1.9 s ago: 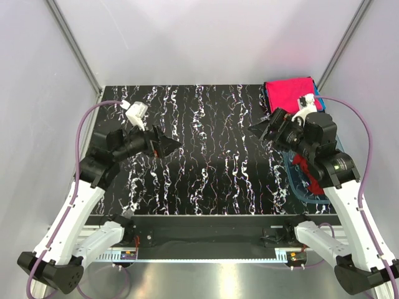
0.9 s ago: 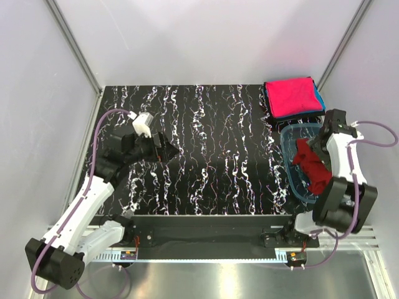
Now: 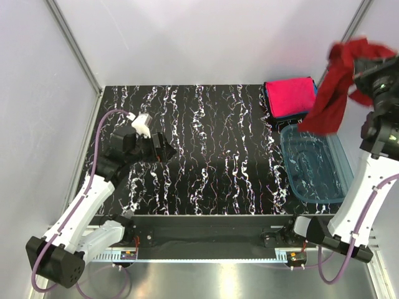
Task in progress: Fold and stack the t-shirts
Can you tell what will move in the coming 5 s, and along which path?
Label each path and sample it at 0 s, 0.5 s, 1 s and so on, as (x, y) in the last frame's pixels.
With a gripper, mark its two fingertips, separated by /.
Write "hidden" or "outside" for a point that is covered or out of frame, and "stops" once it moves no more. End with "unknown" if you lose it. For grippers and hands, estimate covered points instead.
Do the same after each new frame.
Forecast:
dark red t-shirt: (342, 81) (243, 121) (207, 142) (203, 146) (203, 146) (203, 146) (203, 146) (203, 140) (201, 134) stops
left gripper: (177, 151)/(176, 153) (164, 144)/(162, 146) (173, 149)/(172, 154) (174, 140)/(166, 147) (191, 153)/(178, 157) (197, 161)/(183, 164) (198, 164)/(189, 165) (184, 147)/(180, 149) (173, 100)/(163, 103) (164, 128)/(149, 133) (136, 145)/(124, 159)
right gripper: (353, 62)/(354, 67) (251, 74)/(253, 78) (236, 101)/(246, 106) (240, 109)/(250, 114) (246, 108)/(256, 113) (248, 107)/(257, 114) (247, 107)/(253, 112) (256, 106)/(258, 109) (261, 134)/(263, 136) (259, 145)/(261, 147) (256, 143)/(258, 146)

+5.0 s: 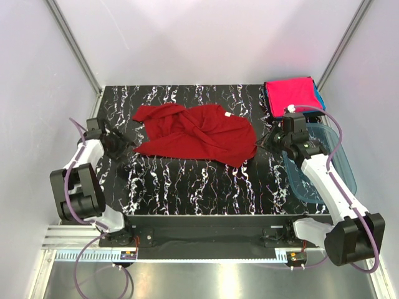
dark red t-shirt: (199, 134) (199, 134) (199, 134) (198, 118) (210, 159) (203, 159) (202, 109) (202, 99) (199, 140) (198, 158) (197, 161)
left gripper: (136, 145)/(124, 159) (138, 144)/(127, 156) (137, 146)/(135, 149) (115, 89)/(113, 92) (107, 113)/(106, 116) (119, 98)/(118, 101) (112, 75)/(111, 78) (119, 110)/(117, 113) (131, 165)/(129, 168) (128, 175)/(127, 178) (126, 179)/(125, 181)
right gripper: (256, 143)/(258, 146) (256, 143)/(258, 146) (257, 142)/(259, 145) (283, 91)/(285, 94) (328, 120)/(330, 123) (275, 70)/(277, 74) (284, 44)/(286, 47) (287, 98)/(289, 101) (271, 163)/(273, 165) (268, 165)/(270, 167) (265, 157)/(267, 159)

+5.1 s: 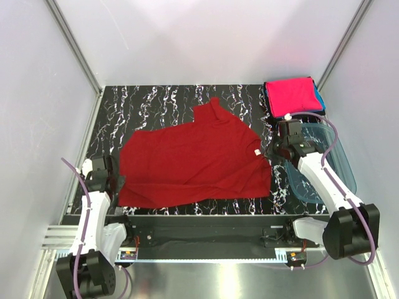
dark red t-shirt: (197, 160) (195, 157) (193, 149) (198, 138) (203, 162) (193, 150) (176, 75) (188, 114) (193, 156) (192, 153) (190, 149)
left gripper: (125, 179)/(124, 181) (122, 176)/(121, 178) (114, 155)/(113, 158) (82, 122)/(81, 125) (83, 116)/(81, 118) (100, 80)/(98, 83) (87, 48)/(85, 51) (115, 137)/(113, 140) (130, 177)/(129, 180) (126, 175)/(125, 177) (124, 167)/(123, 170)
right gripper: (264, 154)/(266, 156) (268, 146)/(270, 148) (269, 119)/(271, 122) (312, 107)/(314, 111) (320, 106)/(322, 109) (283, 55)/(285, 58) (284, 22)/(285, 25) (272, 125)/(274, 128) (265, 165)/(267, 167) (264, 155)/(266, 158) (262, 141)/(264, 143)

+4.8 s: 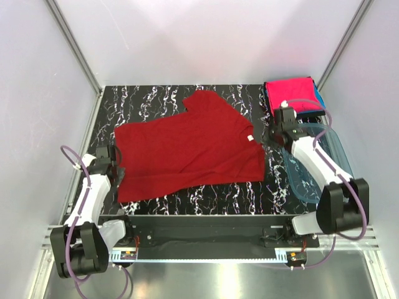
left gripper: (125, 169)/(123, 172) (124, 165)/(122, 167) (122, 160)/(121, 162) (121, 157)/(120, 160) (121, 165)/(119, 167) (120, 169)/(119, 171) (120, 165)/(119, 167) (121, 159)/(120, 161) (124, 152)/(117, 159) (130, 153)/(117, 166) (132, 156)/(117, 168)
right gripper: (262, 143)/(264, 145) (262, 138)/(263, 141) (261, 134)/(263, 137) (262, 133)/(263, 135) (271, 143)/(273, 145) (271, 150)/(273, 153) (263, 137)/(264, 139) (259, 127)/(260, 129) (256, 122)/(262, 125) (250, 132)/(262, 137) (248, 150)/(262, 156)

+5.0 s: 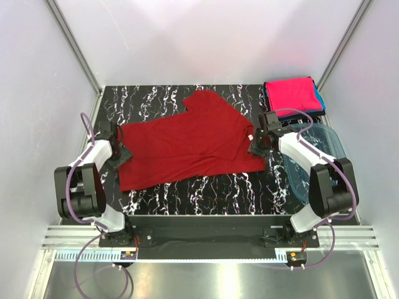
left gripper: (132, 156)/(117, 168) (130, 153)/(116, 163) (131, 156)/(117, 164) (128, 151)/(114, 161) (126, 147)/(113, 157) (123, 144)/(111, 154) stops
right gripper: (248, 151)/(262, 158) (249, 155)/(264, 161) (250, 158)/(264, 165) (251, 160)/(265, 166) (251, 164)/(264, 170) (247, 166)/(261, 173) (229, 158)/(244, 168) (221, 154)/(236, 166) (218, 153)/(233, 165) (216, 149)/(230, 160) (209, 140)/(223, 148)

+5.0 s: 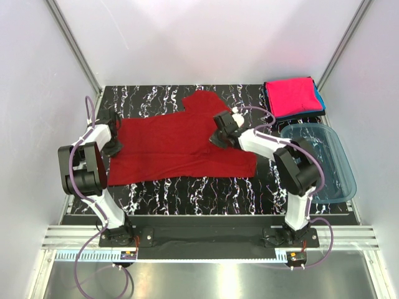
left gripper: (122, 146)/(110, 156) (122, 146)/(110, 156) (117, 145)/(105, 155) (160, 134)/(141, 138) (190, 138)/(171, 137) (202, 140)/(185, 137) (200, 138)/(195, 136) (199, 136)/(196, 135) (198, 130)/(195, 129) (195, 131)/(192, 131) (193, 132)/(190, 132)
right gripper: (209, 140)/(223, 148) (201, 131)/(215, 136) (201, 130)/(216, 132) (233, 124)/(247, 128) (233, 128)/(247, 129) (234, 128)/(246, 129) (235, 130)/(240, 130) (236, 130)/(239, 130) (236, 127)/(239, 127) (236, 121)/(239, 121) (231, 118)/(234, 118)

